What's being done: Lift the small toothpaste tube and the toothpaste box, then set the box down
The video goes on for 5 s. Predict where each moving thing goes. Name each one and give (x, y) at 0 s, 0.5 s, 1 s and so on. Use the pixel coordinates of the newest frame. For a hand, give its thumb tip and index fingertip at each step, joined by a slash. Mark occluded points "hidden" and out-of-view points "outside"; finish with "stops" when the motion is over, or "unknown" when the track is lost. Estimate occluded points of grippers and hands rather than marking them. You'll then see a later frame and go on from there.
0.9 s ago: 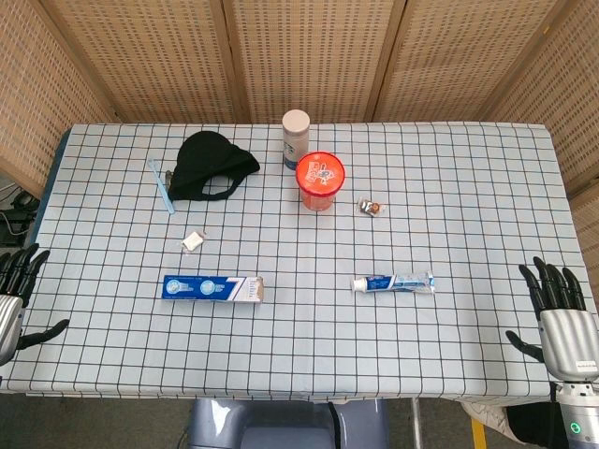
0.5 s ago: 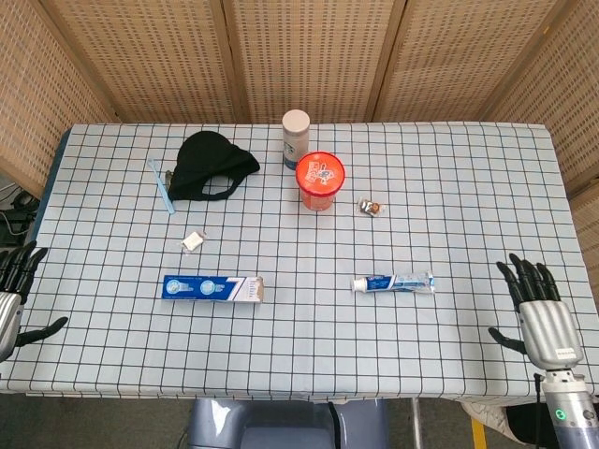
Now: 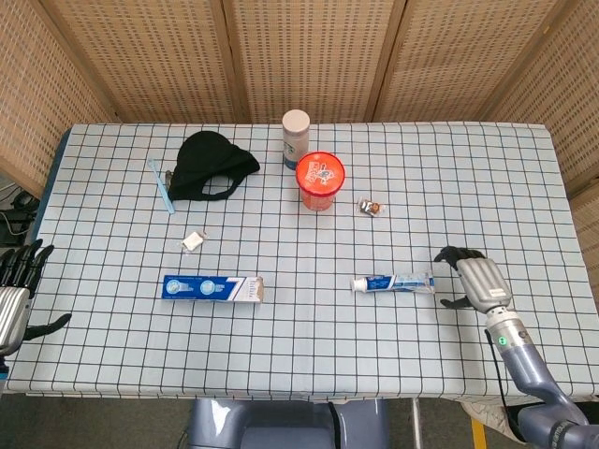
small toothpaste tube: (393, 283) (393, 283) (393, 283) (394, 281) (400, 276) (410, 280) (412, 280) (411, 275) (403, 256) (389, 237) (369, 237)
blue and white toothpaste box: (212, 288) (212, 288) (212, 288) (212, 288) (212, 288) (213, 288) (213, 289) (220, 283) (239, 262) (262, 254) (275, 254)
left robot hand: (71, 315)/(53, 246) (73, 312)/(55, 243) (71, 311)/(53, 242) (78, 309)/(64, 240) (120, 303)/(124, 238) (176, 303)/(194, 252) (192, 303)/(205, 266) (208, 298)/(215, 268) (230, 282)/(229, 249) (254, 275)/(252, 239) (266, 275)/(266, 239)
right robot hand: (441, 301)/(434, 260) (413, 297)/(410, 271) (401, 294)/(396, 272) (402, 291)/(400, 272) (409, 286)/(410, 269) (421, 290)/(421, 273) (423, 290)/(423, 274) (423, 286)/(423, 269) (419, 266)/(417, 249) (410, 248)/(403, 229) (393, 247)/(382, 224)

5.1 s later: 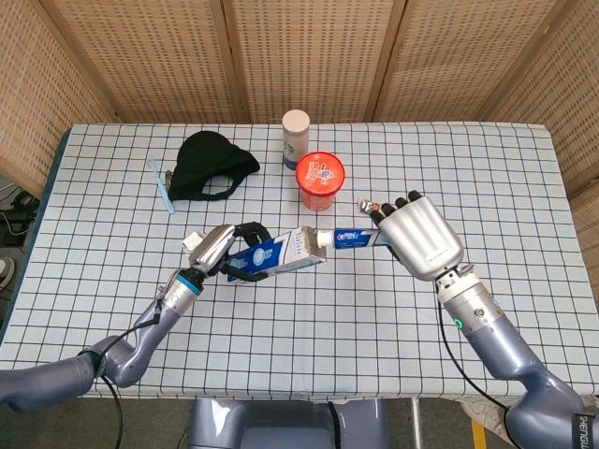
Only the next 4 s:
small toothpaste tube: (365, 238) (358, 242) (341, 249) hidden hidden hidden hidden hidden hidden
blue and white toothpaste box: (277, 254) (283, 256) (297, 259) (309, 258) (316, 257) (296, 234) (262, 248) (236, 269) (229, 283)
left robot hand: (268, 275)/(269, 239) (271, 276)/(275, 240) (285, 279)/(288, 243) (300, 278)/(299, 242) (305, 276)/(305, 243) (284, 256)/(284, 217) (250, 267)/(253, 233) (226, 284)/(230, 255) (222, 297)/(225, 269)
right robot hand: (389, 248)/(377, 224) (376, 251)/(364, 229) (360, 257)/(348, 235) (355, 258)/(334, 220) (373, 241)/(338, 163) (479, 213)/(454, 106) (486, 226)/(478, 145) (477, 267)/(470, 200) (475, 286)/(466, 222)

